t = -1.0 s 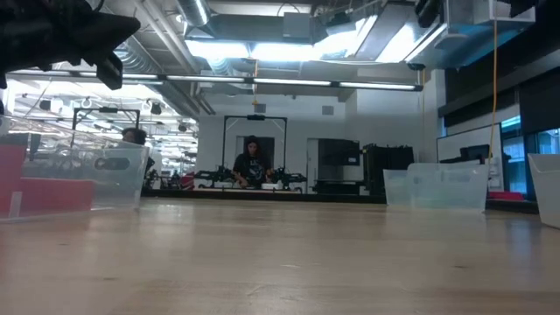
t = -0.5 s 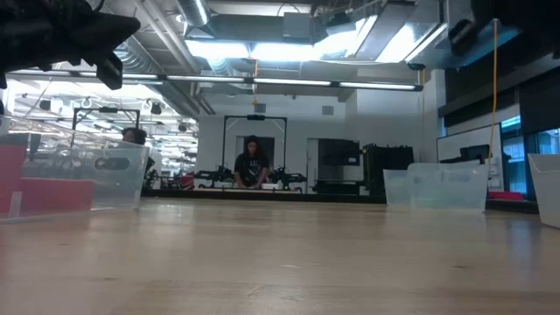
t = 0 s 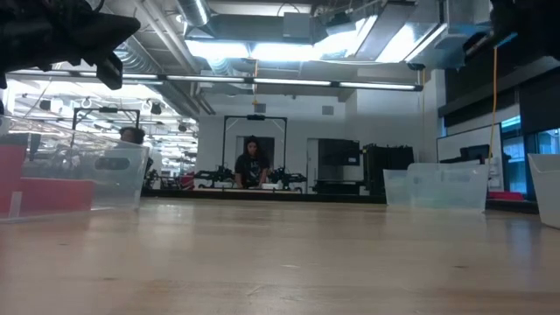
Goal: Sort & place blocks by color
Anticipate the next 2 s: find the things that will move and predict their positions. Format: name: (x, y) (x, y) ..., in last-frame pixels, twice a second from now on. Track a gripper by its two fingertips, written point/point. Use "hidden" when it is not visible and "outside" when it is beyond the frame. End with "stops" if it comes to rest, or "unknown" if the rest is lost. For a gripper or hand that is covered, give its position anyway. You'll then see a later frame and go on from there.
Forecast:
robot's right gripper: outside (451, 50)/(451, 50) (440, 95)/(439, 96) stops

